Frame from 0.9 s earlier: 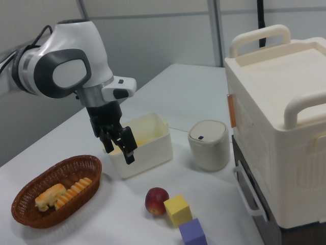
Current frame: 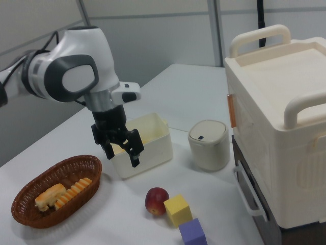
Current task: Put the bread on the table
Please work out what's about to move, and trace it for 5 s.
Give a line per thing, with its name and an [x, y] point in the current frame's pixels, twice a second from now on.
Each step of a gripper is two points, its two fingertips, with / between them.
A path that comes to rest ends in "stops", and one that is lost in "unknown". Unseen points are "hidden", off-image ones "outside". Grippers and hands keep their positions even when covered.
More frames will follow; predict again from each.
golden bread loaf: [50, 197] [50, 197] [50, 197] [50, 197] [50, 197] [50, 197] [50, 197] [50, 197] [50, 197] [65, 192] [83, 185]
brown wicker basket: [57, 191] [57, 191] [57, 191] [57, 191] [57, 191] [57, 191] [57, 191] [57, 191] [57, 191] [61, 193] [66, 194]
red apple: [157, 201] [157, 201] [157, 201] [155, 201] [148, 199] [141, 198] [135, 197] stops
gripper: [136, 165]/[113, 158] [140, 180]/[117, 174] [153, 195]/[131, 188] [161, 202]/[140, 195] [161, 204]/[140, 196] [154, 198]/[134, 191] [109, 180]/[90, 175] [70, 182]/[53, 178] [57, 197]/[41, 192] [57, 198]/[47, 196] [64, 183]/[58, 182]

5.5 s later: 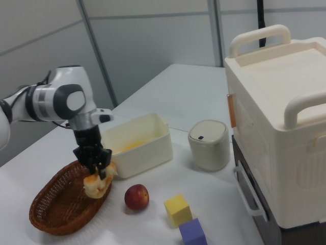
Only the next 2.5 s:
golden bread loaf: [99, 179] [109, 180] [119, 181] [148, 214] [142, 227] [126, 234]
gripper: [103, 178]/[95, 177] [97, 177]/[89, 176] [115, 177]/[106, 177] [157, 189]/[138, 188] [172, 176]/[146, 174] [157, 158]/[132, 151]

